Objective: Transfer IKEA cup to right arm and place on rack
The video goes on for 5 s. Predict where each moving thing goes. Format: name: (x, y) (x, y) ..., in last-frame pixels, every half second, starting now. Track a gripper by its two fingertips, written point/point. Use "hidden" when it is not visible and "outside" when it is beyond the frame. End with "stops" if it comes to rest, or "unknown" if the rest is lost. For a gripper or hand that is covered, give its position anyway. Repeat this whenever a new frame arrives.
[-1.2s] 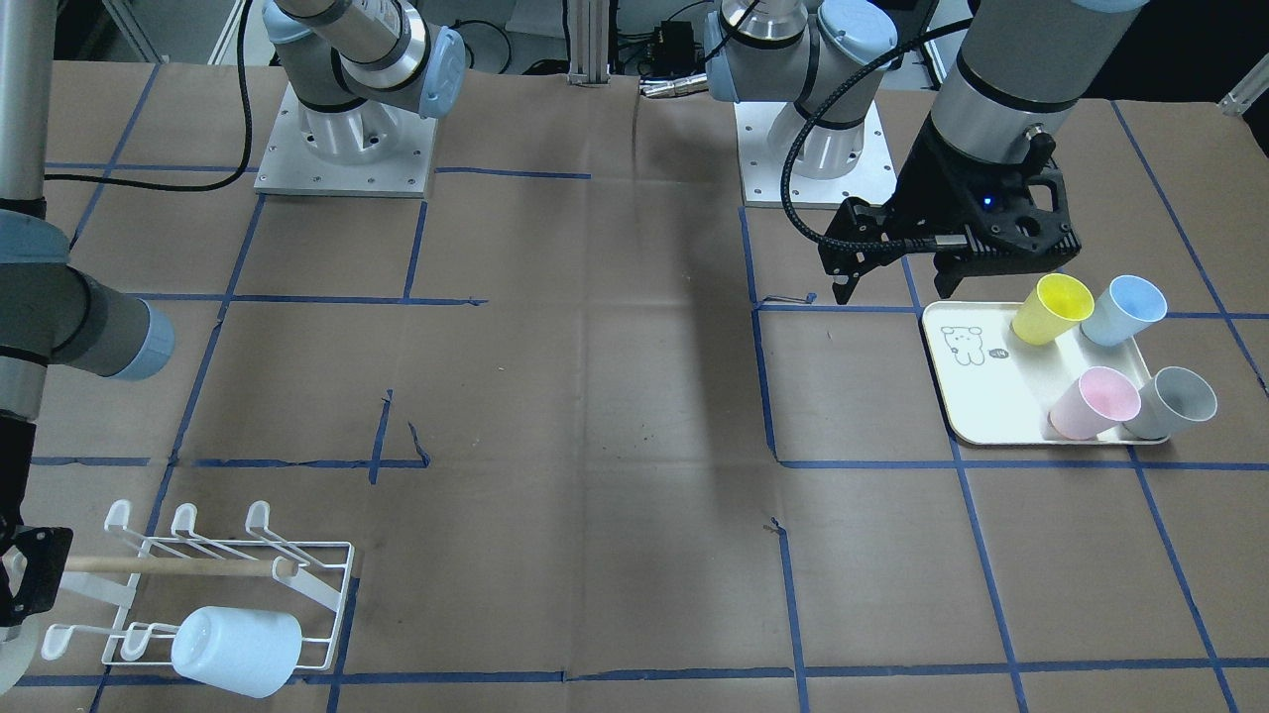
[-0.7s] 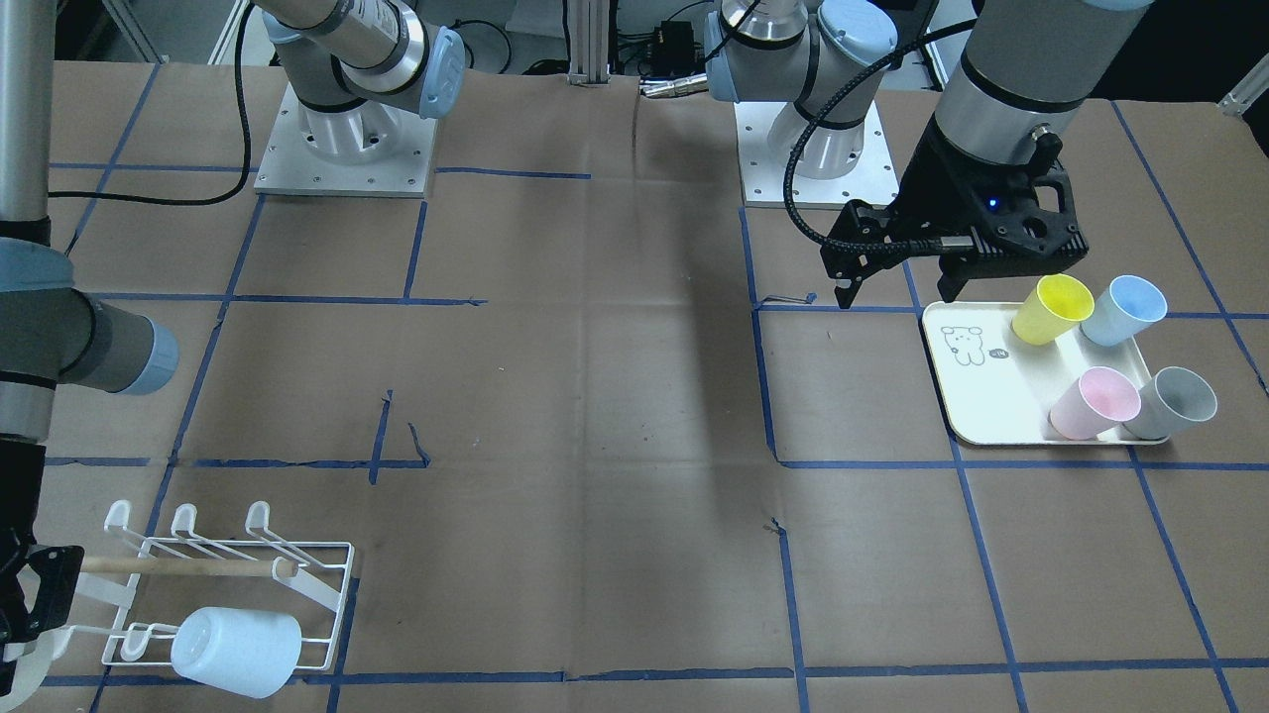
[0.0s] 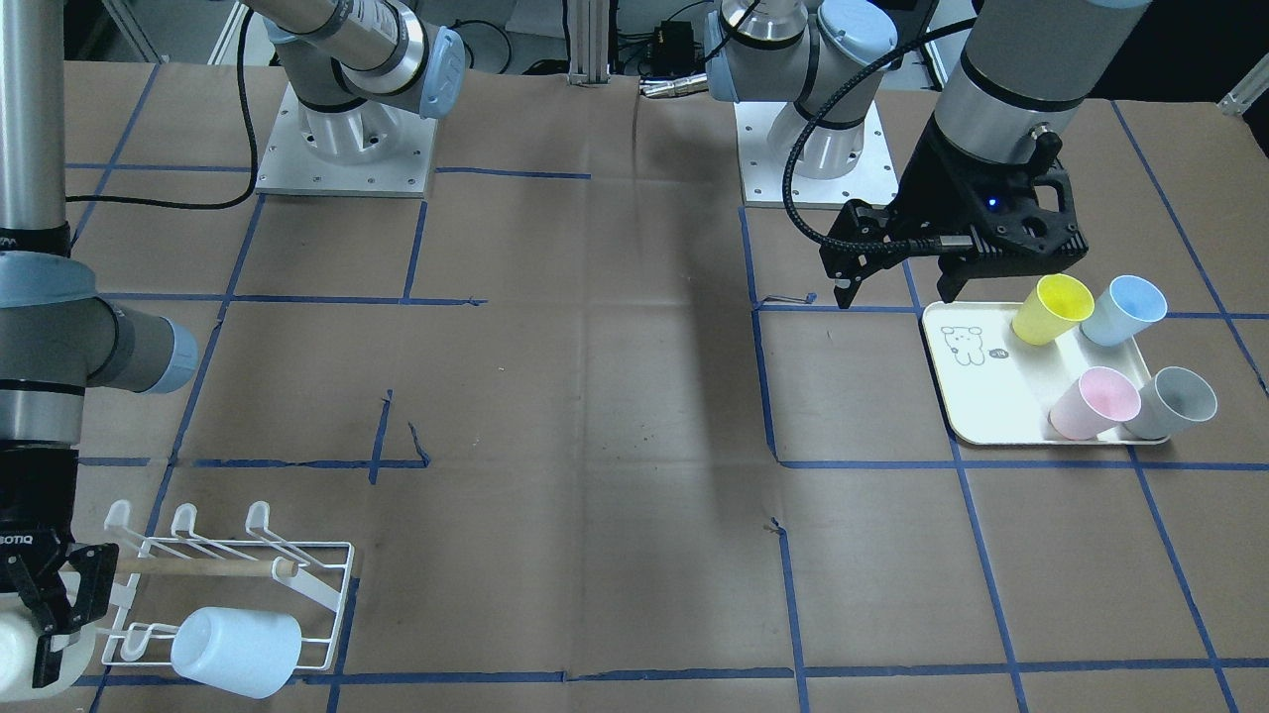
white cup: (32, 654) (48, 651) (82, 647) (94, 647) stops
robot's right gripper: (39, 684)/outside (57, 679)/outside (63, 672)/outside (67, 661)/outside (34, 632)/outside (82, 553)/outside (210, 446)/(88, 454) (276, 319)/(170, 330) (345, 213)/(248, 229) (364, 176)/(270, 183) (370, 184)/(276, 185)

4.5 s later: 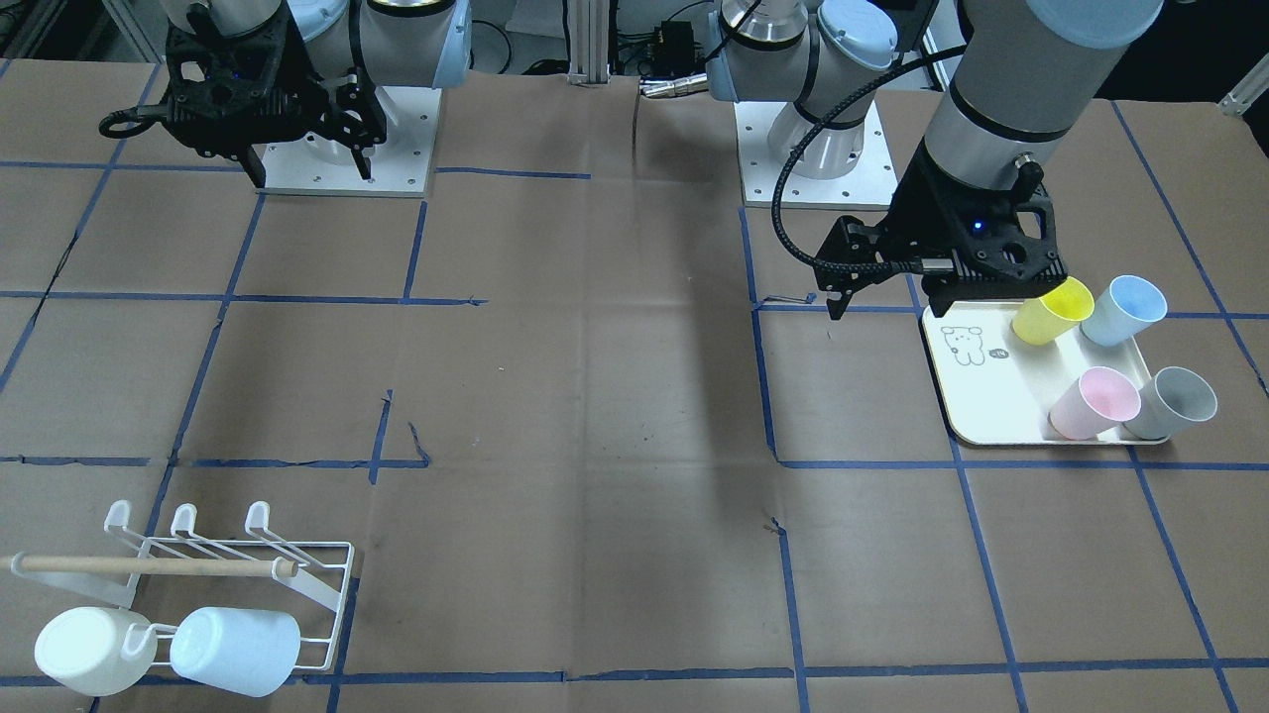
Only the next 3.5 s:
robot's right gripper: (365, 176)/(270, 183) (369, 184)/(276, 185) (380, 201)/(286, 205) stops

